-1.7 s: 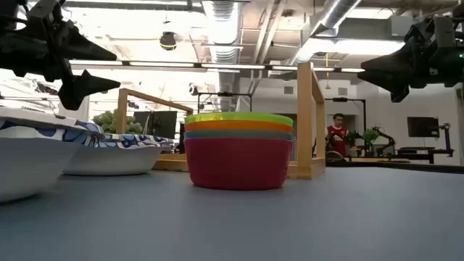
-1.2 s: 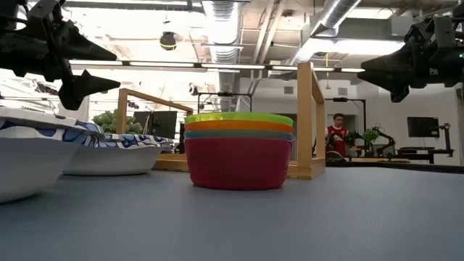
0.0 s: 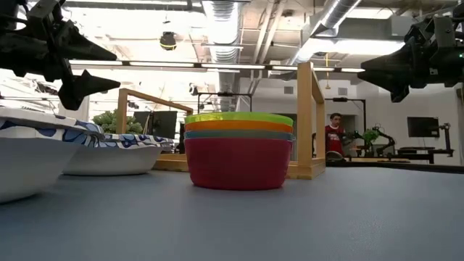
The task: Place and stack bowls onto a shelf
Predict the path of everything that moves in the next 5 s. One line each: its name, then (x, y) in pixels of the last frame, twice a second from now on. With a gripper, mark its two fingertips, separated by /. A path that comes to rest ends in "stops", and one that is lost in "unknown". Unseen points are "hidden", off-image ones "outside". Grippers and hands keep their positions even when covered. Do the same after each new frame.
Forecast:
robot's left gripper: (120, 83)/(116, 60) (119, 83)/(115, 58) (122, 78)/(122, 49) (122, 10)/outside (140, 33)/outside (189, 61)/(196, 42) (218, 126)/(233, 121) (217, 129)/(232, 126) (216, 132)/(223, 131) (215, 140)/(218, 140) (221, 132)/(221, 132)
robot's right gripper: (363, 68)/(359, 76) (363, 67)/(359, 76) (362, 68)/(358, 76) (362, 64)/(359, 77) (363, 58)/(359, 74) (362, 65)/(360, 81) stops

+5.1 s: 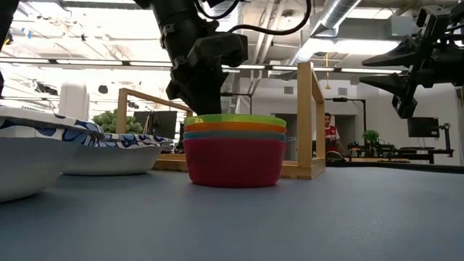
blue plastic bowl: (235, 154) (232, 151) (231, 154) (231, 154) (231, 154) (231, 154) (231, 154) (225, 154) stops
pink plastic bowl: (234, 162) (232, 159) (231, 162) (231, 162) (231, 162) (231, 162) (231, 162) (225, 162) stops
robot's left gripper: (218, 133)/(218, 133) (214, 134)/(214, 134) (221, 110)/(221, 110) (219, 108)/(220, 107) (218, 123)/(223, 122) (216, 127)/(218, 127) (214, 134)/(216, 134) (215, 135)/(215, 135) (220, 115)/(220, 115) (215, 123)/(216, 123) (215, 139)/(217, 139)

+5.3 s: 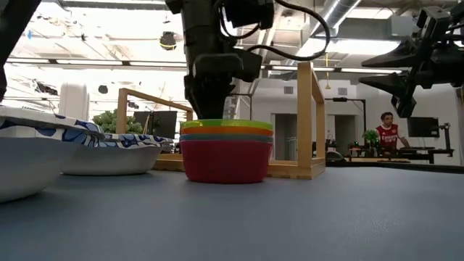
green plastic bowl: (226, 141) (226, 141) (226, 141) (226, 141) (222, 138) (244, 115) (240, 104) (238, 87) (225, 108) (223, 116) (201, 115)
orange plastic bowl: (226, 147) (226, 147) (226, 147) (226, 147) (222, 146) (243, 132) (241, 141) (225, 147) stops
blue plastic bowl: (226, 154) (226, 154) (226, 154) (226, 154) (221, 153) (243, 138) (239, 148) (224, 153) stops
pink plastic bowl: (226, 162) (226, 162) (226, 162) (226, 162) (221, 160) (242, 146) (238, 155) (224, 160) stops
robot's left gripper: (214, 138)/(216, 139) (217, 134)/(218, 134) (215, 138)/(216, 138) (215, 138)/(215, 138) (215, 125)/(215, 125) (230, 107)/(230, 107) (226, 97)/(226, 97) (221, 89)/(221, 89) (208, 101)/(208, 101) (212, 109)/(212, 109) (202, 108)/(202, 108)

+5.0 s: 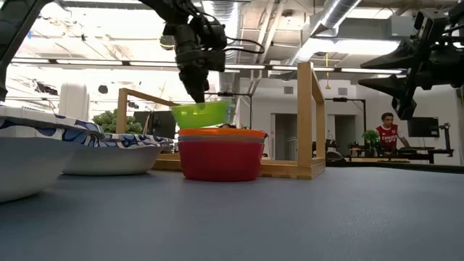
green plastic bowl: (201, 115) (176, 128) (176, 143) (175, 152) stops
robot's left gripper: (202, 108)/(202, 108) (188, 121)/(188, 121) (186, 136)/(186, 136) (190, 139)/(187, 139) (219, 102)/(215, 99) (230, 90)/(227, 84) (228, 119)/(225, 117) (220, 134)/(217, 133) (226, 138)/(222, 137) (219, 142)/(217, 141) (220, 139)/(219, 139)

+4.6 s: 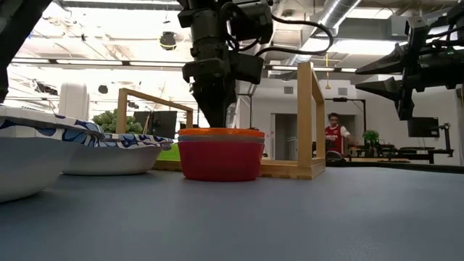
orange plastic bowl: (222, 148) (219, 148) (216, 148) (213, 148) (205, 146) (215, 134) (223, 121) (230, 108) (212, 107) (180, 119) (171, 127)
blue plastic bowl: (221, 154) (218, 154) (215, 154) (213, 154) (205, 153) (216, 146) (221, 150) (227, 154) stops
pink plastic bowl: (221, 161) (218, 161) (215, 161) (213, 161) (205, 159) (216, 154) (221, 157) (226, 161) stops
robot's left gripper: (220, 139)/(219, 139) (220, 139)/(220, 139) (220, 141)/(218, 139) (220, 141)/(220, 141) (210, 129)/(210, 129) (220, 112)/(220, 112) (228, 98)/(228, 98) (232, 88)/(232, 88) (212, 86)/(212, 86) (180, 102)/(180, 102) (171, 113)/(171, 113)

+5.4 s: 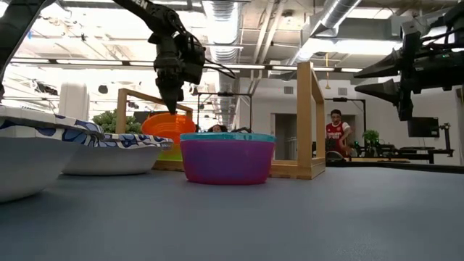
orange plastic bowl: (168, 131) (175, 149) stops
blue plastic bowl: (228, 154) (228, 154) (228, 154) (228, 154) (228, 154) (228, 154) (228, 154) (228, 154) (222, 147) (226, 122) (239, 88)
pink plastic bowl: (227, 162) (227, 162) (227, 162) (227, 162) (227, 162) (227, 162) (227, 162) (227, 162) (222, 154) (226, 129) (238, 95)
robot's left gripper: (173, 114)/(173, 114) (180, 106)/(180, 101) (209, 69)/(205, 63) (229, 98)/(227, 94) (227, 125)/(225, 123) (224, 136)/(223, 134) (229, 145)/(229, 144) (226, 146)/(226, 145) (221, 147)/(221, 147) (229, 115)/(229, 115) (237, 98)/(237, 98)

